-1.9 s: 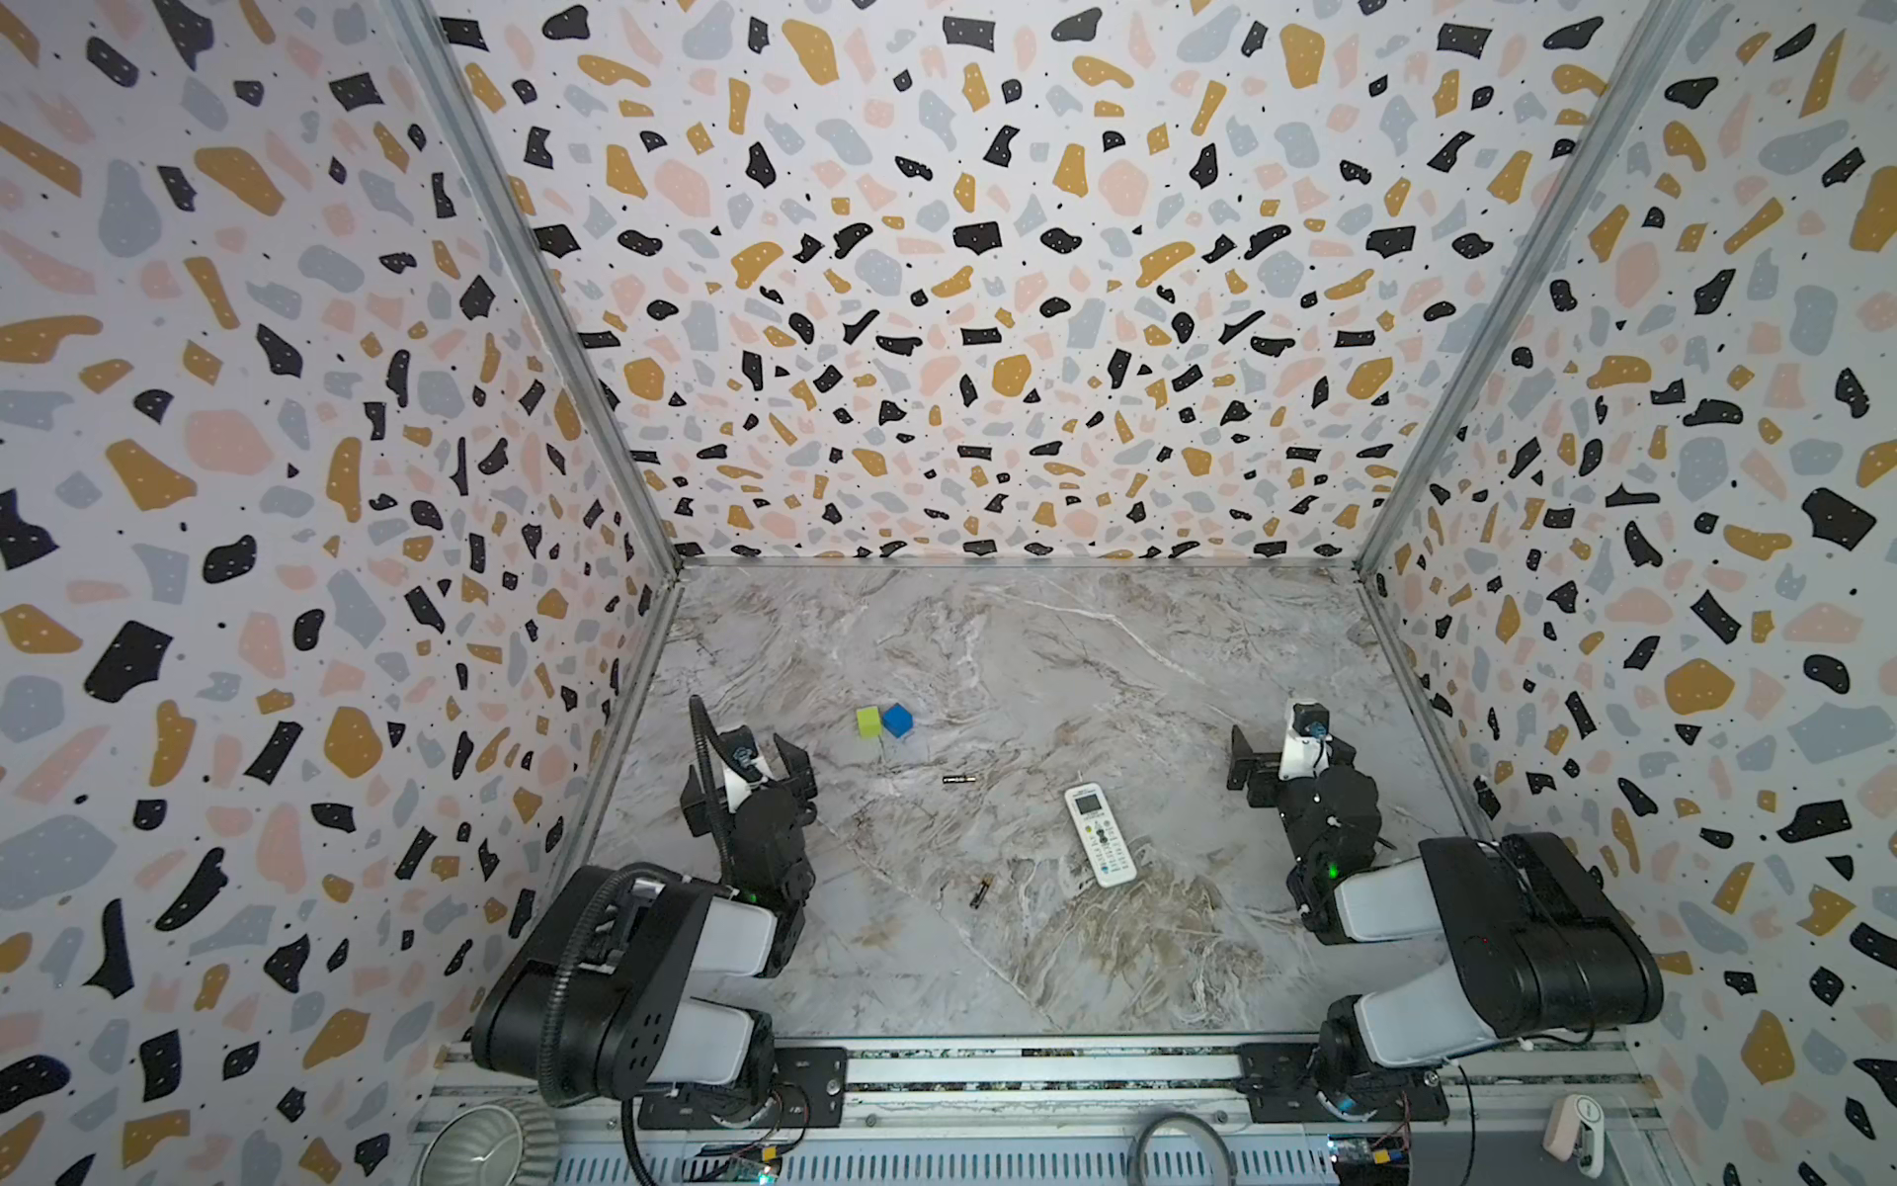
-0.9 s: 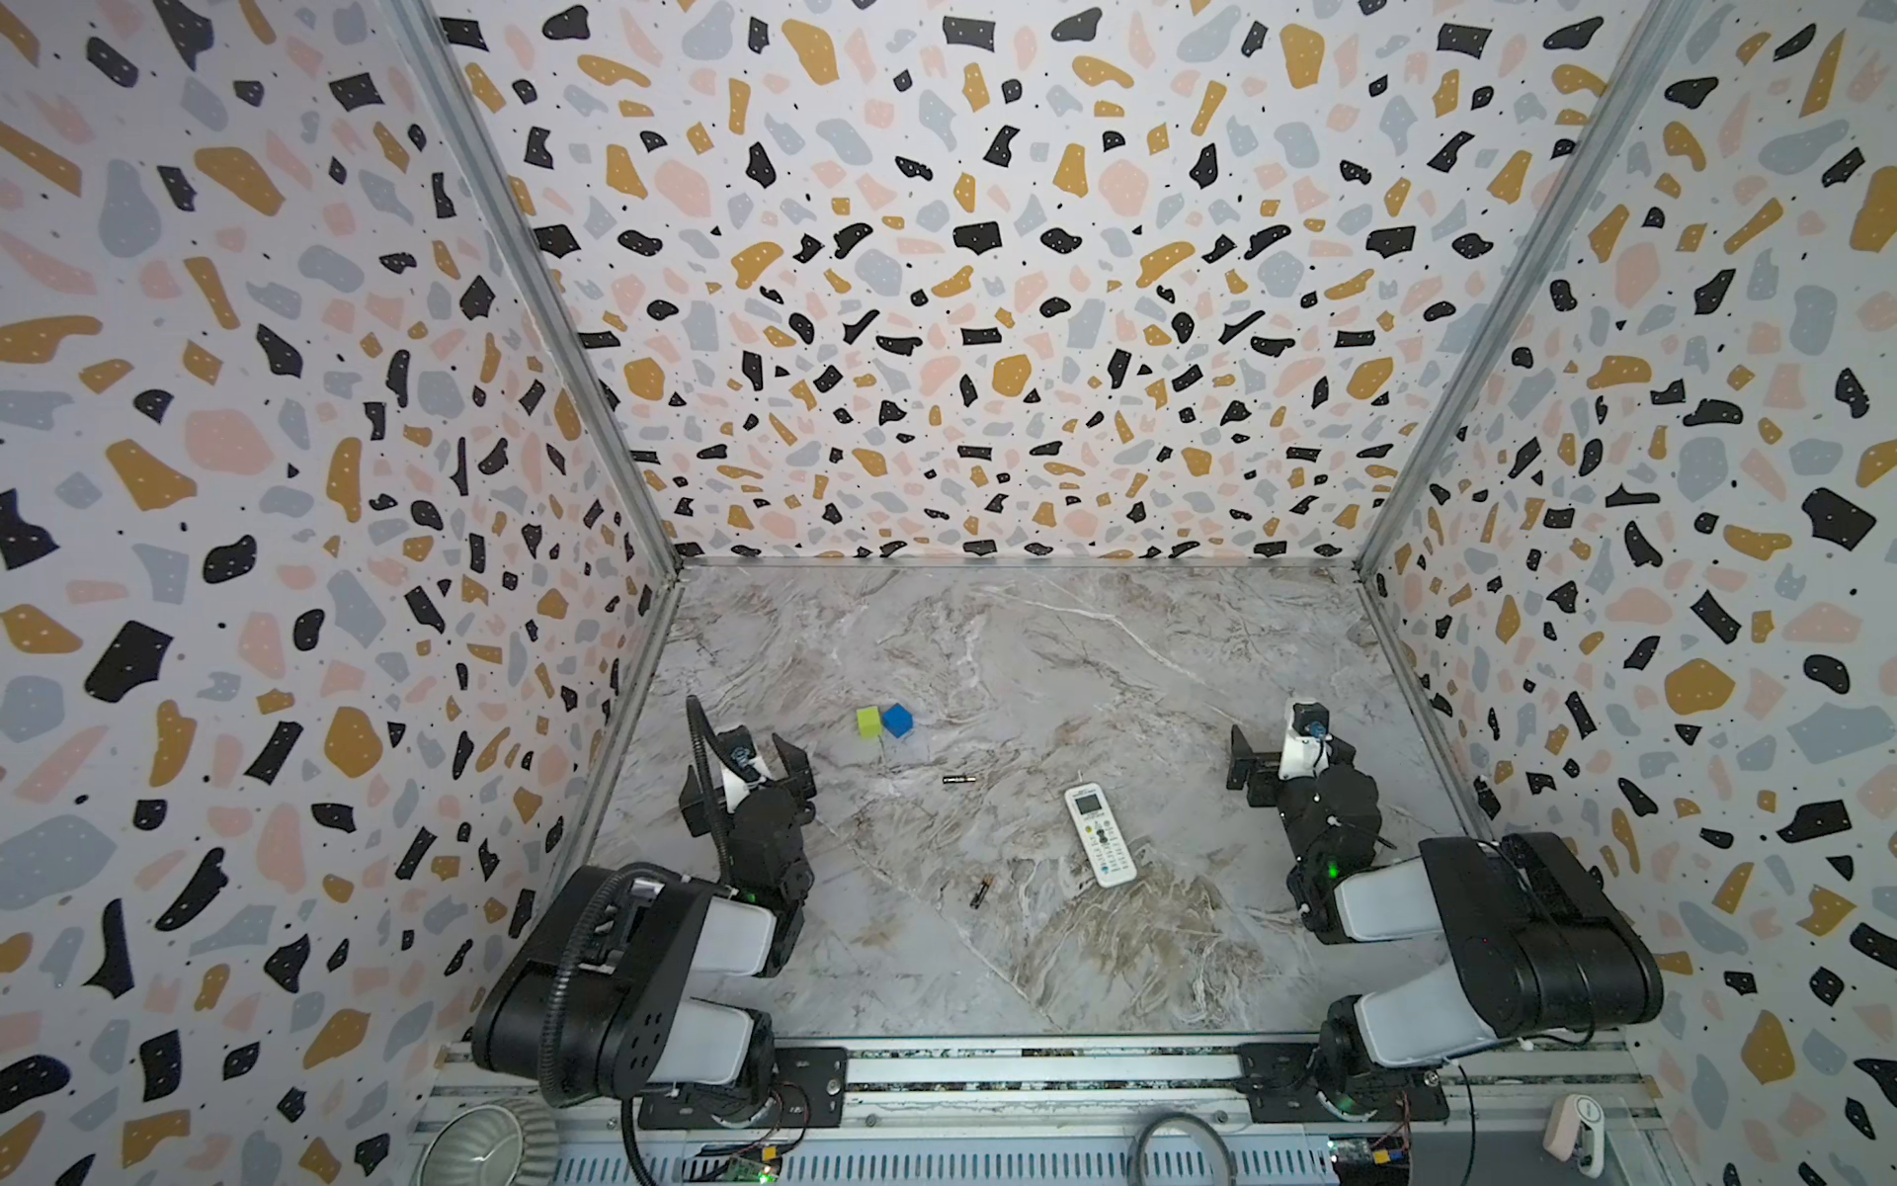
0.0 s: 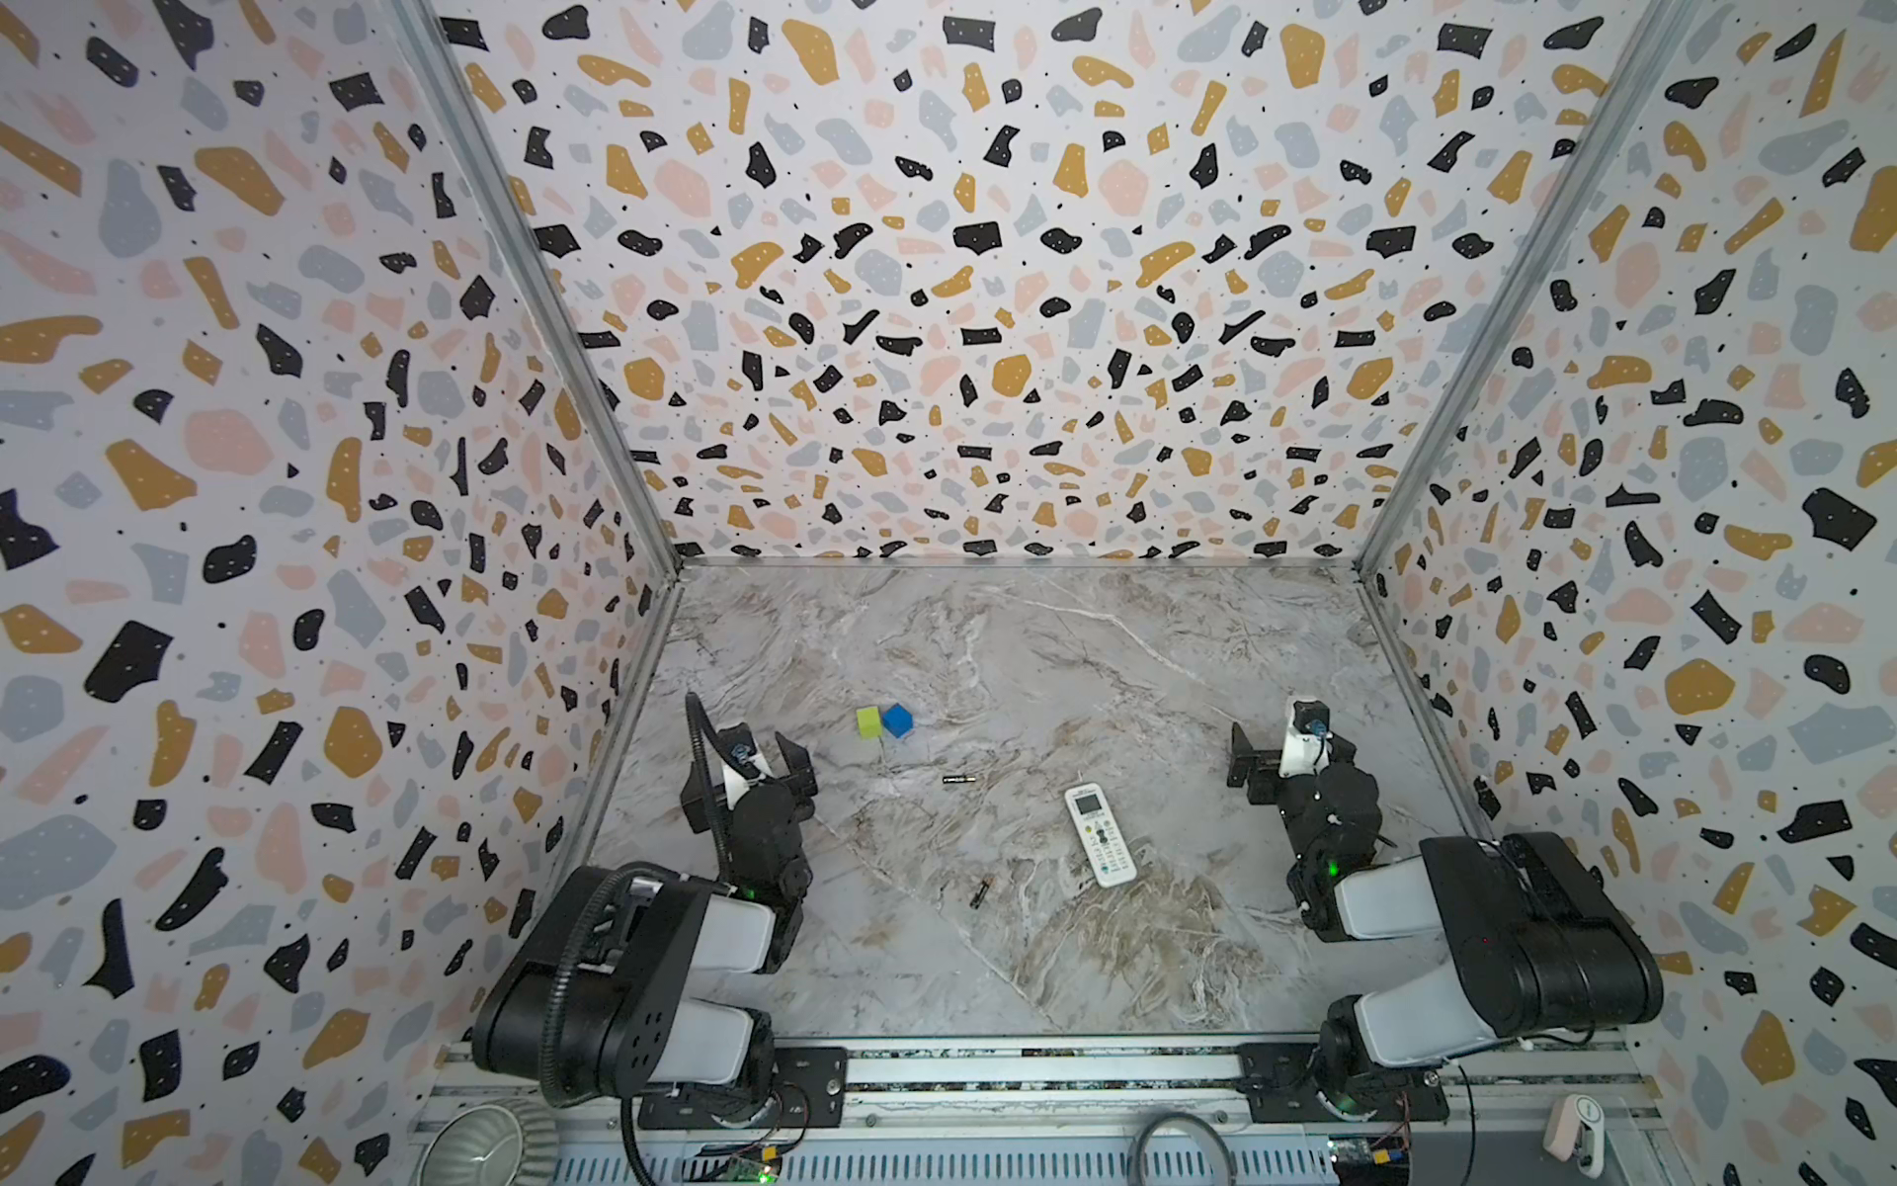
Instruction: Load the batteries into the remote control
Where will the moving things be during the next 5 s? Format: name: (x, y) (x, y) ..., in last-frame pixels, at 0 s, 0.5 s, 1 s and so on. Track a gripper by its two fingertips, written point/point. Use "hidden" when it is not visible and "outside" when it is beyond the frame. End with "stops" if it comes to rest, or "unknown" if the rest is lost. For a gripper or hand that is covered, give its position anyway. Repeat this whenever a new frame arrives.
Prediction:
white remote control: (1100, 833) (1100, 833) (1100, 833) (1100, 833) (1100, 833) (1098, 833) (1096, 815) (1093, 771) (1091, 726) (1079, 732) (1070, 735)
robot's left gripper: (695, 766)/(773, 738) (695, 765)/(774, 738) (717, 701)/(795, 669) (874, 748)/(943, 739) (927, 755)/(994, 757) (942, 761)/(1009, 767) (944, 760)/(1011, 767) (1015, 705)/(1065, 731) (1046, 686)/(1081, 729) (1083, 699)/(1105, 734) (1086, 700)/(1101, 726)
robot's right gripper: (1239, 727)/(1313, 725) (1239, 726)/(1314, 724) (1171, 700)/(1245, 689) (1085, 830)/(1148, 800) (1085, 869)/(1142, 841) (1092, 873)/(1138, 849) (1098, 871)/(1131, 853) (1082, 807)/(1108, 783) (1084, 792)/(1092, 755) (1079, 800)/(1080, 762) (1075, 802)/(1075, 763)

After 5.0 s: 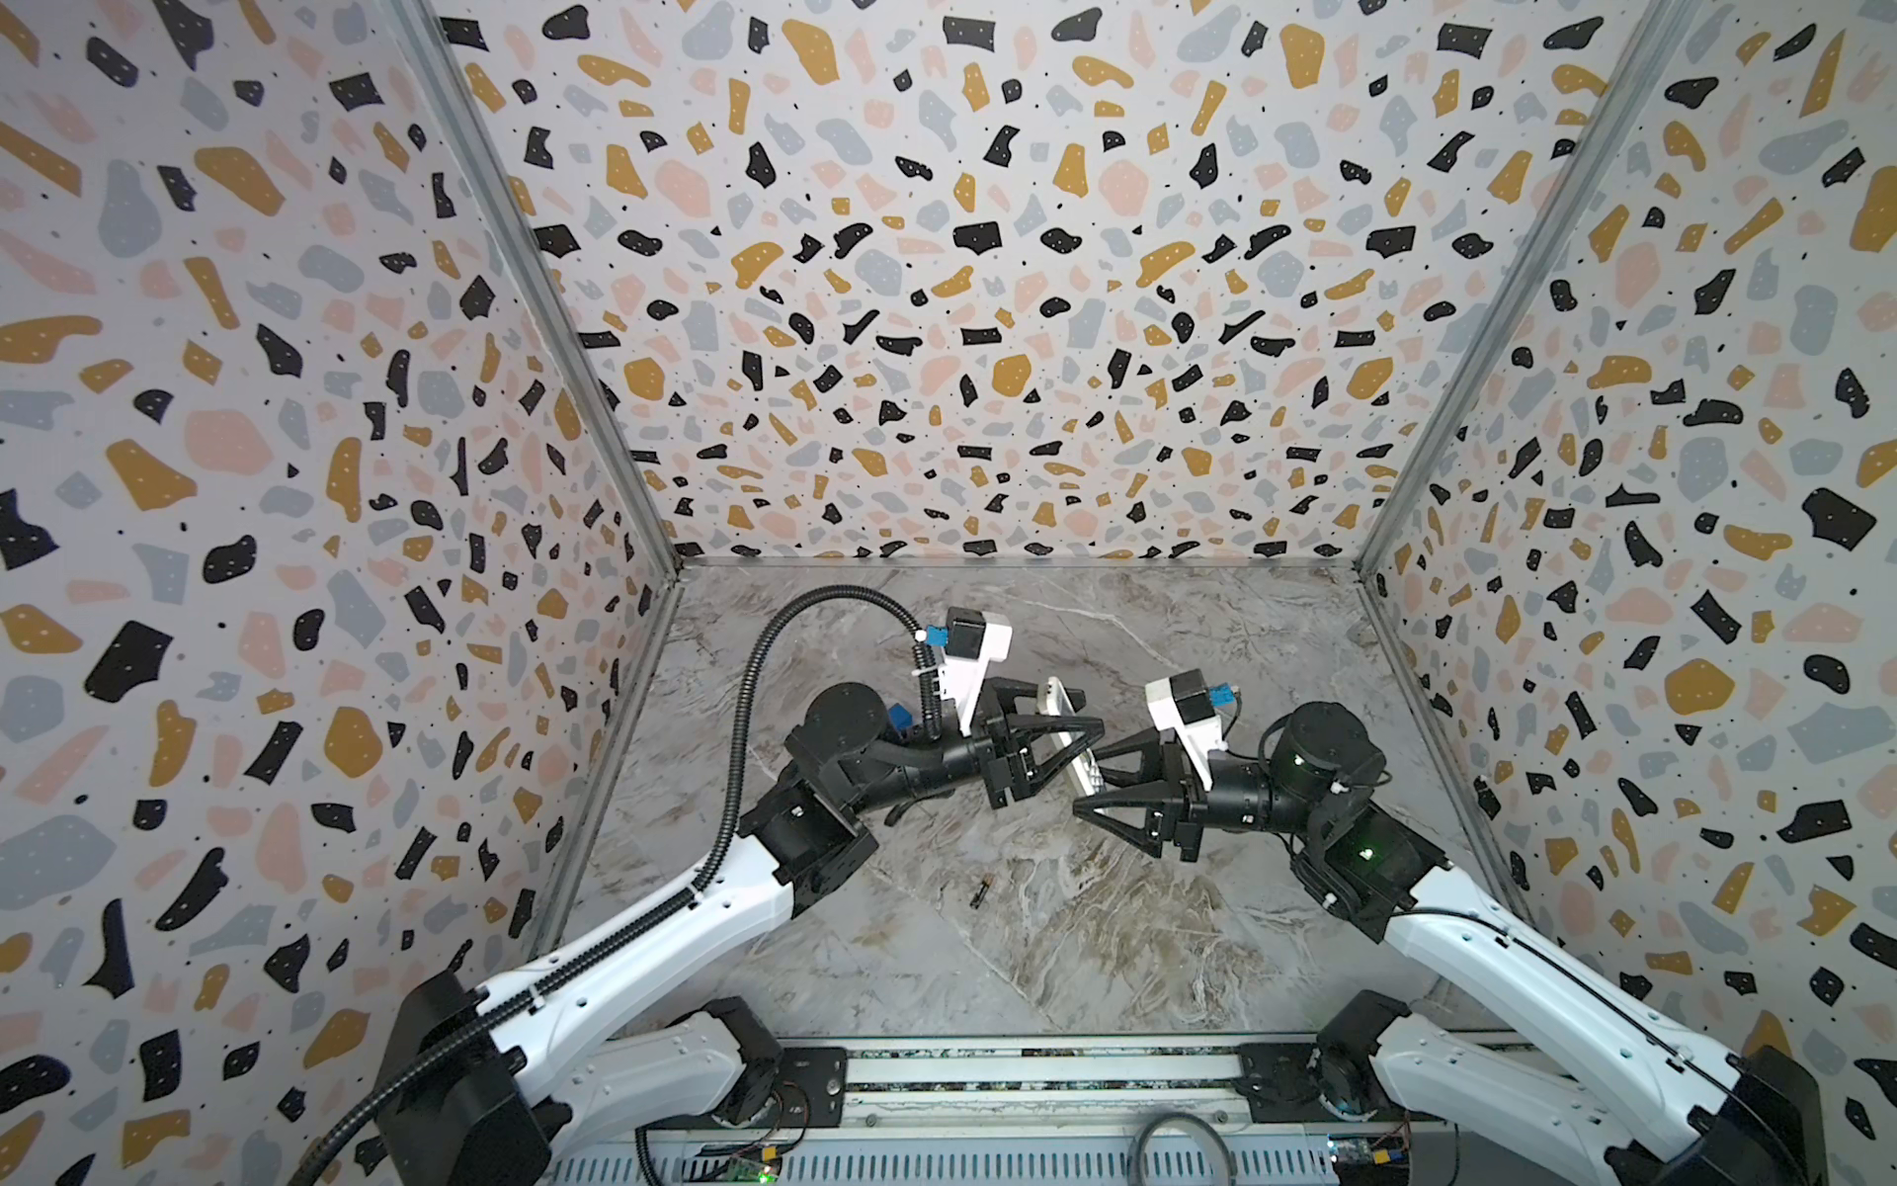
white remote control: (1070, 735) (1069, 715) (1058, 718) (1058, 720) (1072, 717) (1110, 716) (1099, 736) (1098, 742) (1097, 747) (1079, 750) (1047, 786)
white battery cover: hidden hidden hidden (1067, 741) (1082, 738) (1121, 740) (1111, 763) (1110, 768) (1109, 774) (1088, 778) (1050, 816)
robot's left gripper: (1086, 700)/(1101, 726) (1067, 665)/(1094, 669) (1040, 690)/(1069, 683) (1040, 690)/(1068, 682) (1036, 692)/(1066, 682) (1037, 676)/(1089, 685) (1069, 676)/(1092, 709) (1089, 691)/(1106, 726) (1106, 706)/(1112, 720) (1102, 706)/(1109, 715) (1057, 740)/(1067, 745)
robot's right gripper: (1075, 802)/(1075, 763) (1065, 774)/(1102, 704) (1049, 755)/(1100, 703) (1043, 758)/(1080, 719) (1051, 757)/(1064, 742) (1096, 756)/(1106, 742) (1085, 791)/(1086, 772) (1083, 800)/(1082, 781) (1083, 803)/(1081, 785) (1091, 821)/(1092, 759) (1063, 866)/(1081, 797)

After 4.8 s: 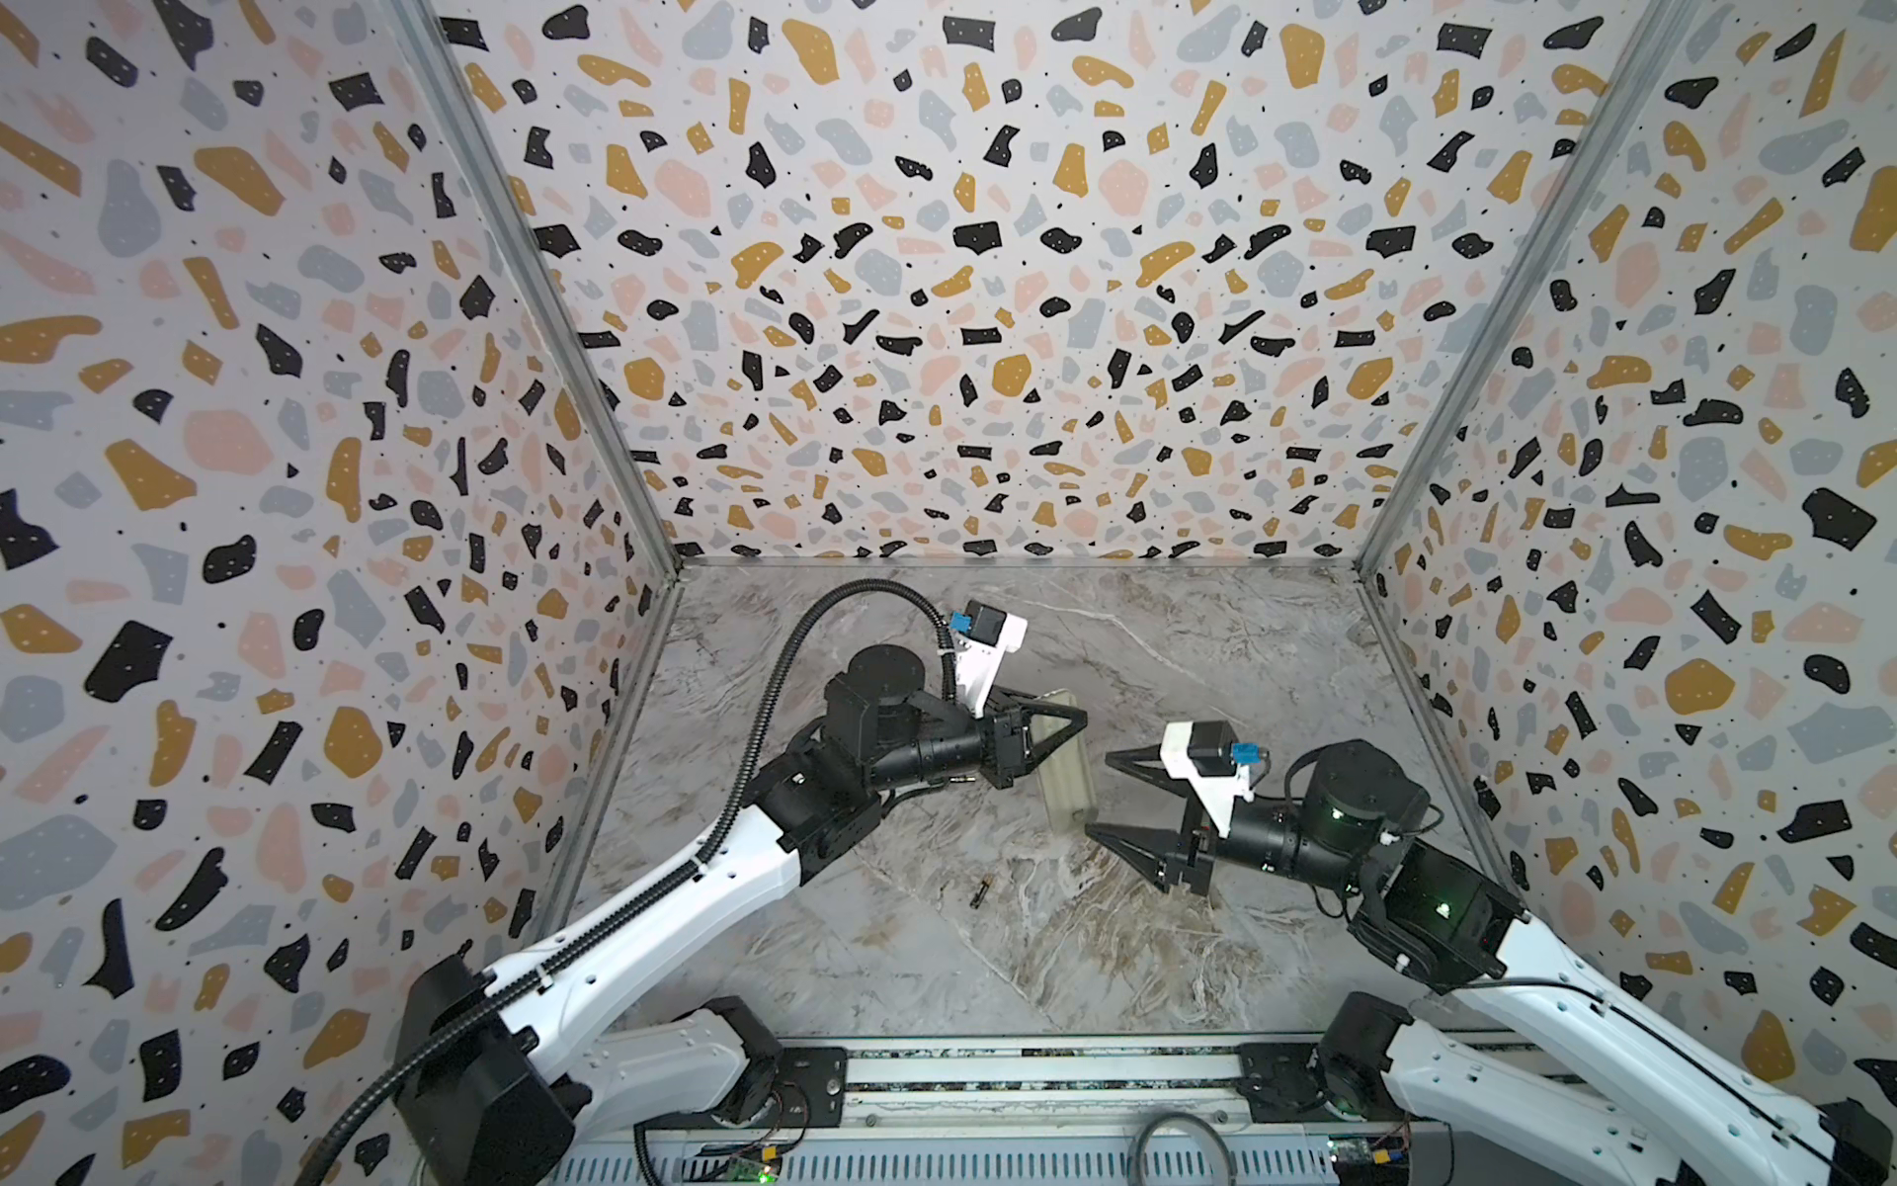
white remote control: (1061, 753) (1026, 836) (1023, 845) (1023, 851) (1020, 854) (1017, 851) (1013, 843) (1011, 835) (1013, 838) (1020, 852) (1020, 862)
white battery cover: (1067, 783) (1026, 866) (1023, 875) (1023, 881) (1020, 884) (1020, 881) (1017, 874) (1017, 868) (1019, 870) (1024, 882) (1023, 892)
robot's left gripper: (1074, 712)/(1084, 718) (1042, 788)/(1052, 791) (1046, 803)/(1055, 804) (1046, 811)/(1054, 811) (1043, 814)/(1052, 815) (1041, 809)/(1050, 810) (1036, 802)/(1045, 803) (1035, 793)/(1044, 794) (1035, 792)/(1044, 792) (1039, 818)/(1048, 819) (1041, 827)/(1050, 828)
robot's right gripper: (1086, 828)/(1105, 762) (1044, 880)/(1054, 823) (1040, 888)/(1045, 834) (1034, 903)/(1035, 843) (1030, 912)/(1029, 848) (1033, 903)/(1031, 843) (1031, 892)/(1031, 837) (1035, 881)/(1037, 832) (1037, 878)/(1039, 832) (1042, 852)/(1051, 805) (1032, 916)/(1036, 846)

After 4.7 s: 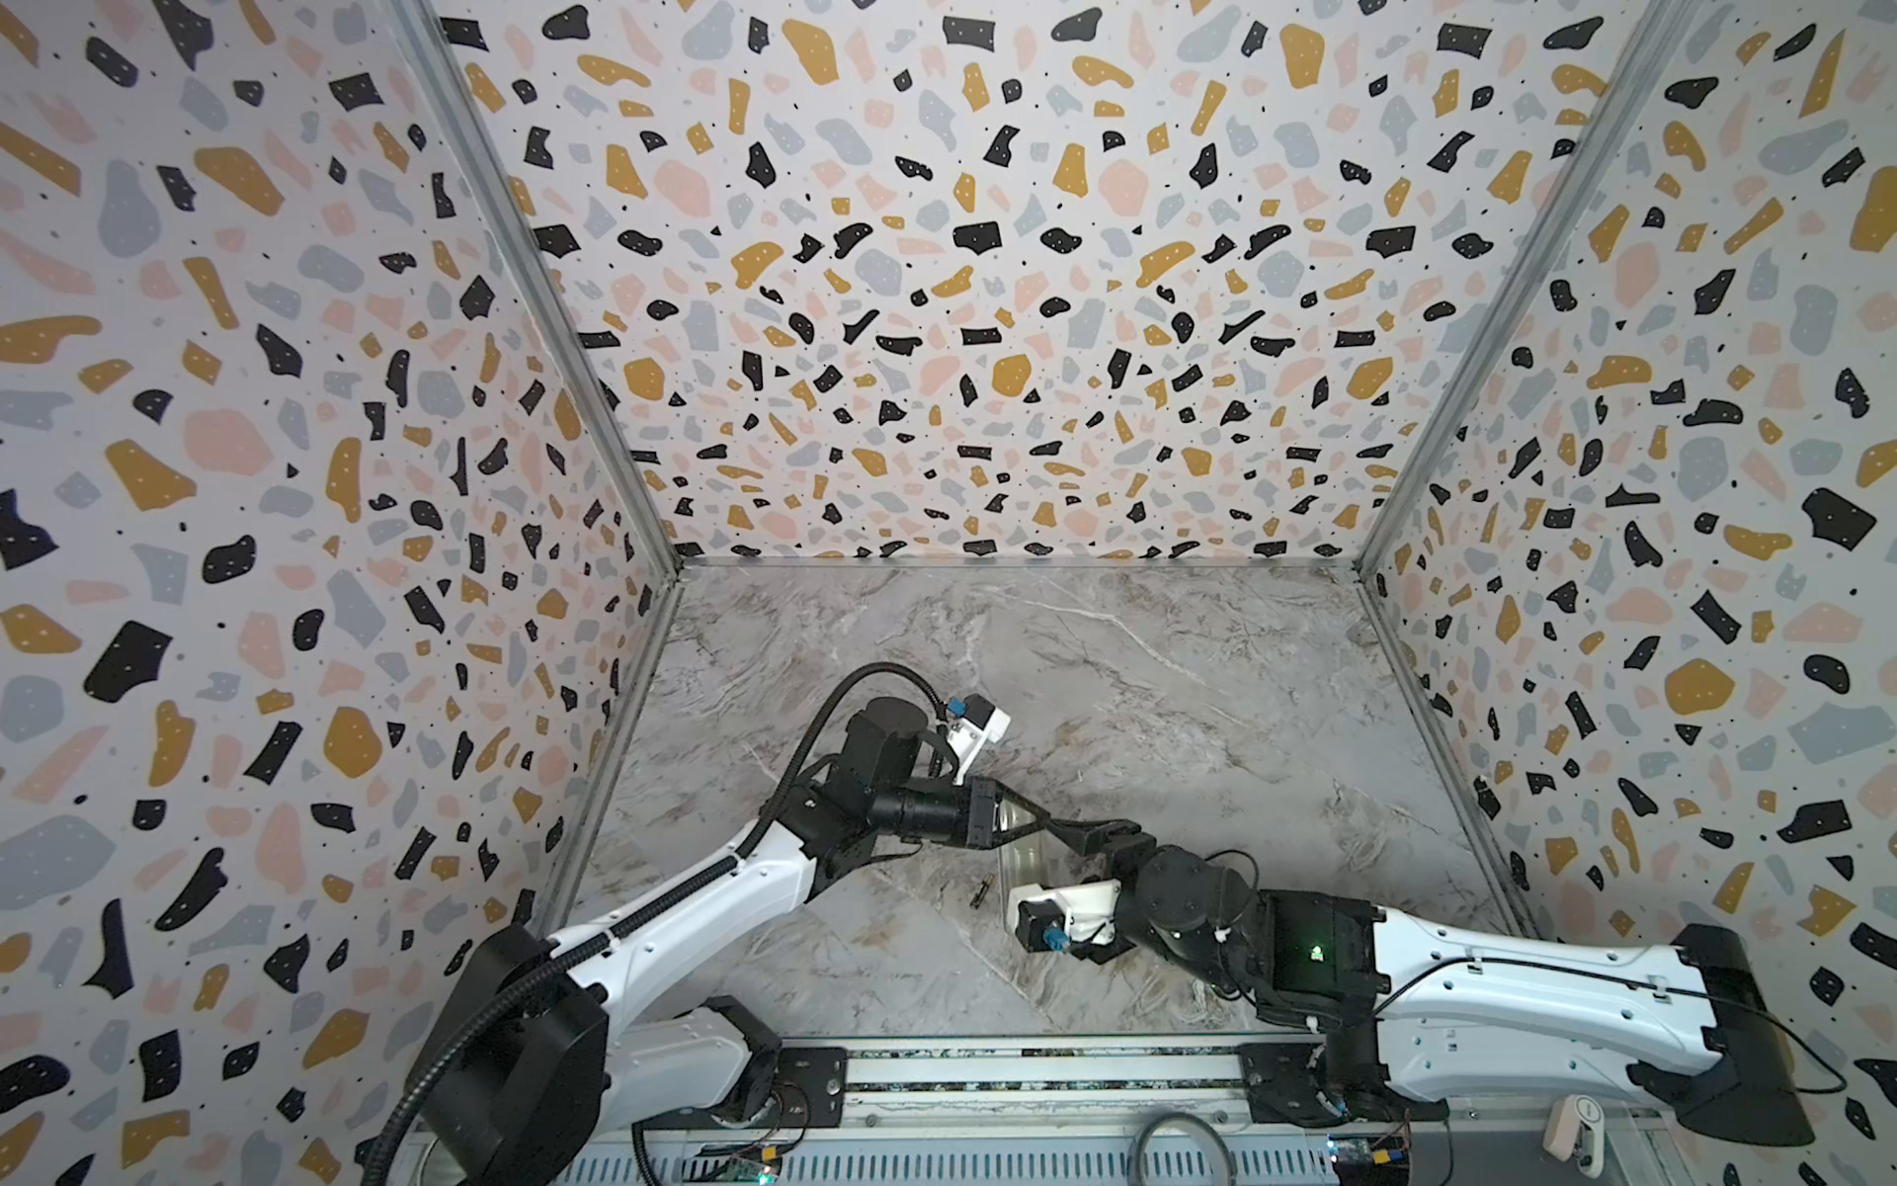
robot's right gripper: (1038, 888)/(1046, 825) (1028, 918)/(1031, 848) (1024, 932)/(1024, 856) (1022, 935)/(1021, 860) (1023, 919)/(1024, 851) stops

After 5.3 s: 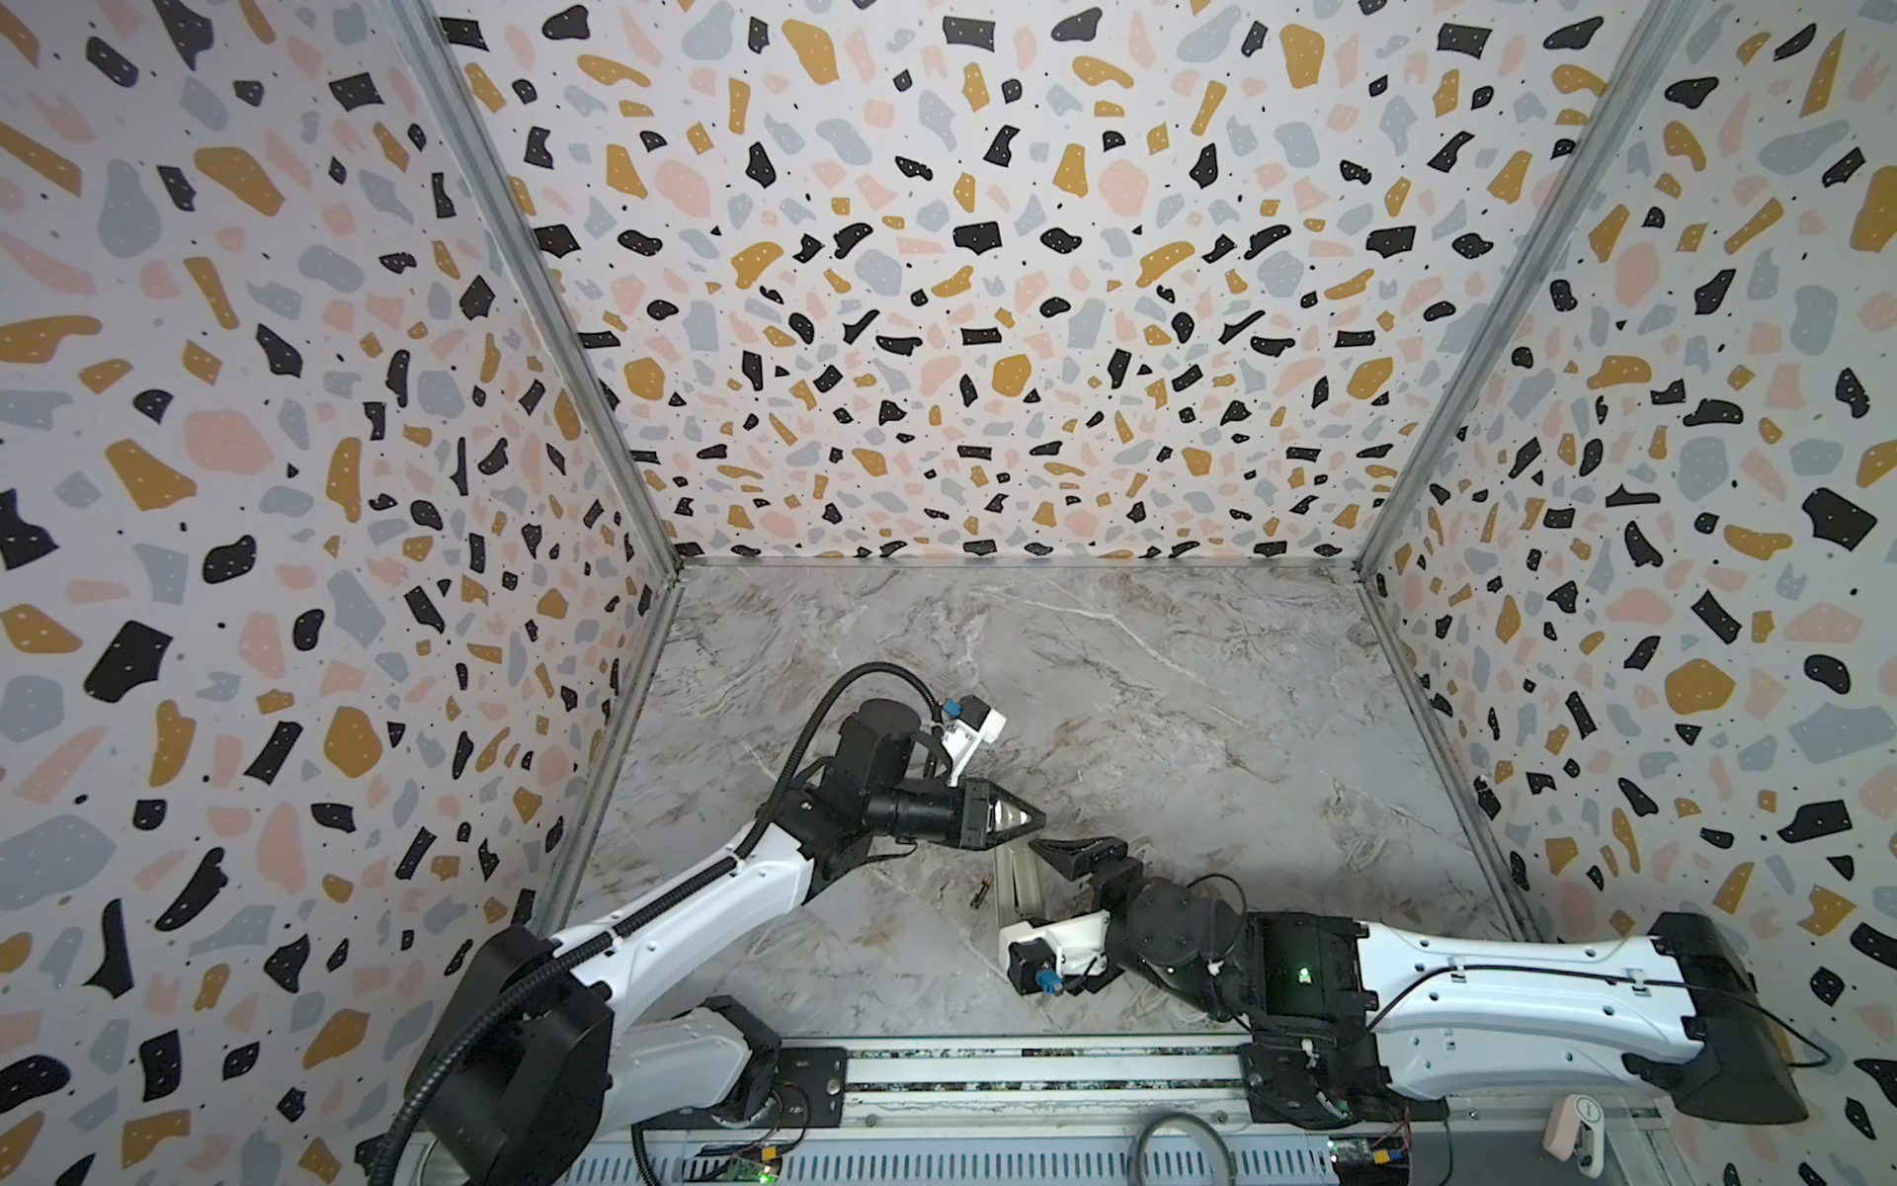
white remote control: (1014, 860) (1013, 857) (1011, 853) (1002, 835) (976, 830) (972, 830) (975, 837) (974, 837) (967, 829) (961, 818) (915, 792)
white battery cover: (1017, 898) (1017, 908) (1017, 919) (1026, 895) hidden hidden hidden (1280, 1008) stops
robot's left gripper: (1034, 822)/(1043, 823) (1033, 822)/(1042, 823) (1031, 819)/(1040, 820) (1012, 794)/(1021, 792) (976, 785)/(986, 785) (974, 779)/(986, 781) (983, 789)/(995, 794) (981, 791)/(994, 796) (972, 783)/(984, 787) (968, 773)/(979, 775) (920, 747)/(932, 746)
robot's right gripper: (1030, 916)/(1034, 843) (1029, 918)/(1033, 844) (1027, 927)/(1030, 851) (1038, 873)/(1057, 800) (1063, 825)/(1115, 781) (1166, 946)/(1221, 960) (1203, 970)/(1253, 1015) (1199, 947)/(1250, 990) (1165, 902)/(1212, 937) (1124, 849)/(1174, 861) (1050, 870)/(1103, 857)

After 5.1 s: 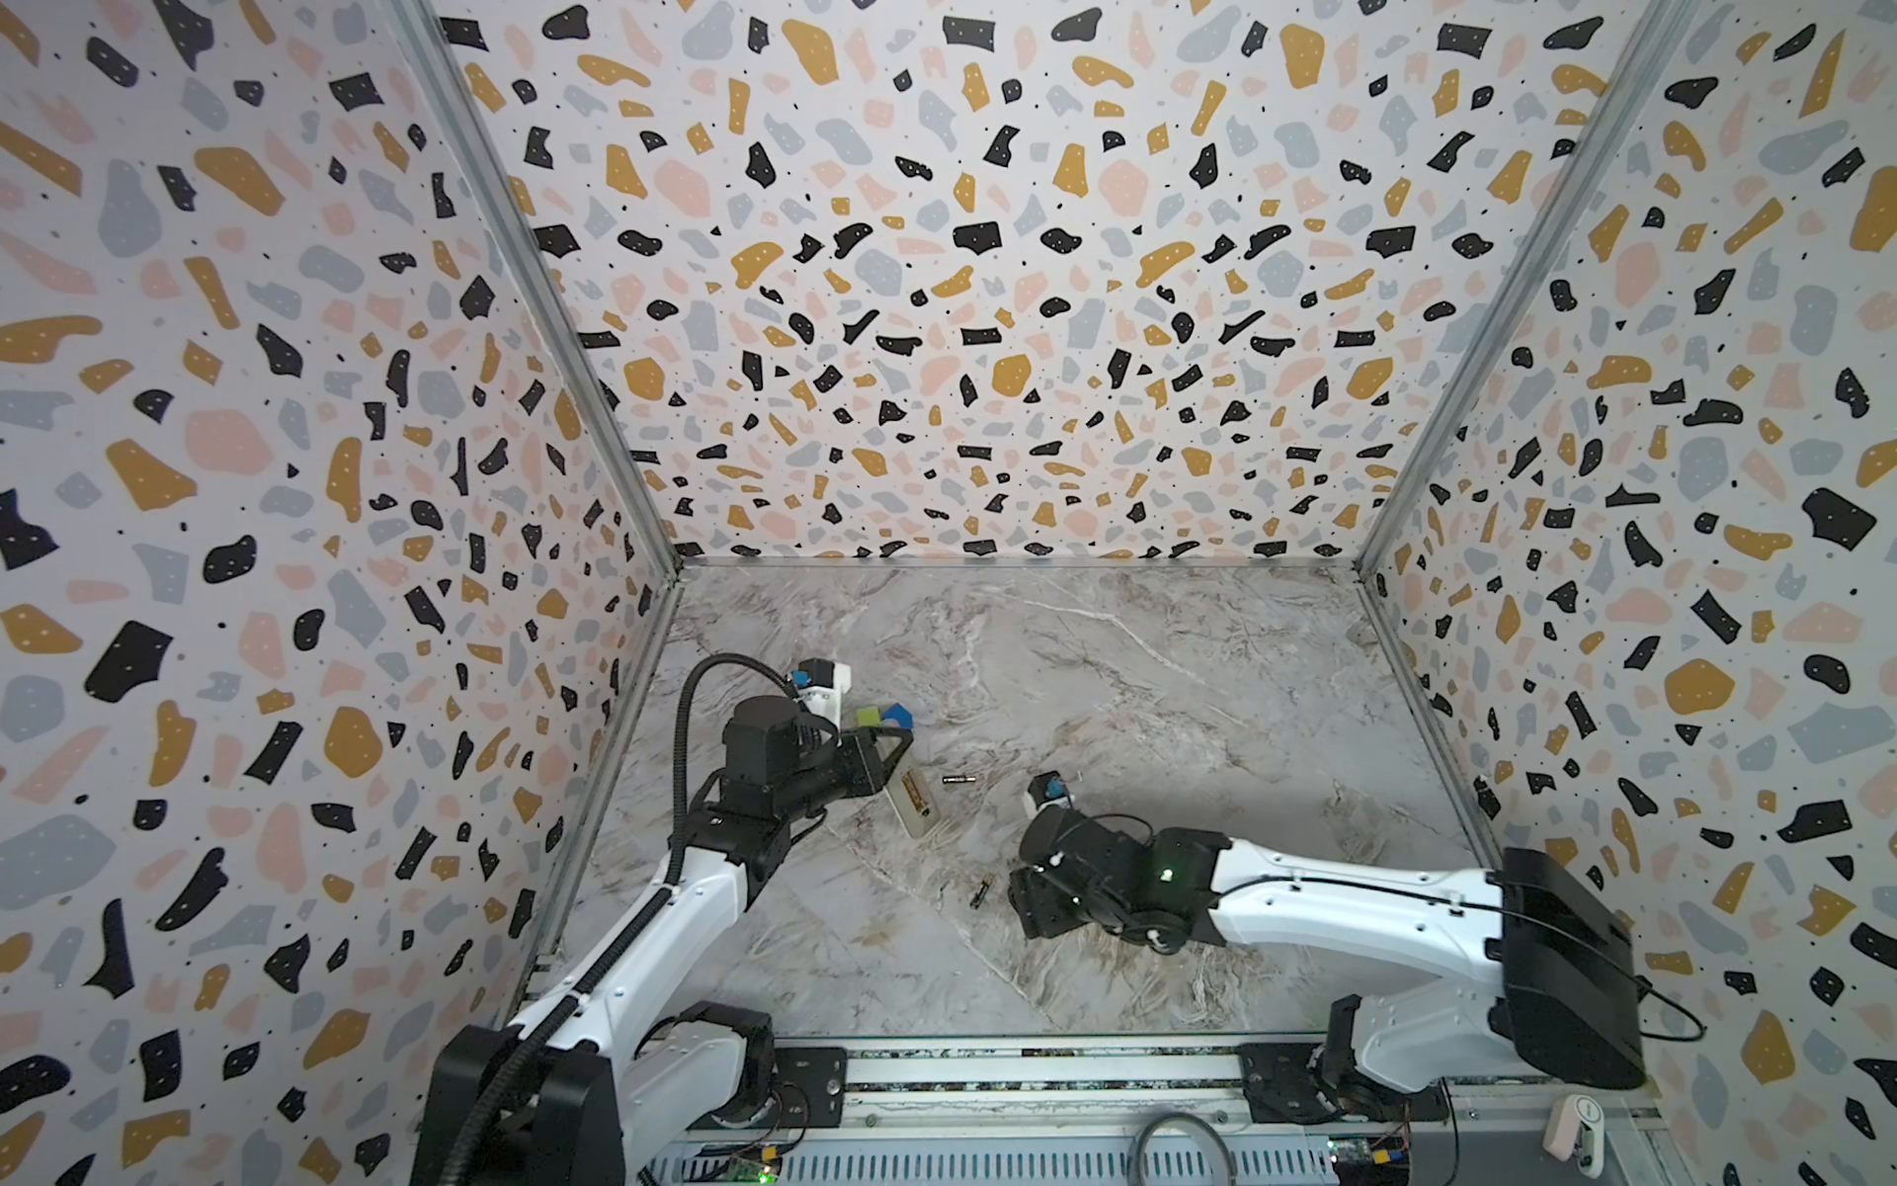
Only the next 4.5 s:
white remote control: (904, 786) (861, 800) (869, 794) (871, 792) (893, 800) (945, 821) (965, 849) stops
robot's left gripper: (899, 739)/(911, 737) (850, 754)/(862, 750) (855, 752)/(866, 747) (857, 749)/(868, 745) (864, 746)/(875, 743) (944, 771)/(954, 772) (970, 800)/(979, 802) stops
robot's right gripper: (1013, 891)/(1066, 872) (967, 883)/(1016, 866) (963, 892)/(1004, 876) (972, 901)/(988, 894) (1013, 904)/(1020, 901) (1092, 927)/(1098, 924) (1100, 936)/(1109, 930) (1093, 930)/(1114, 919) stops

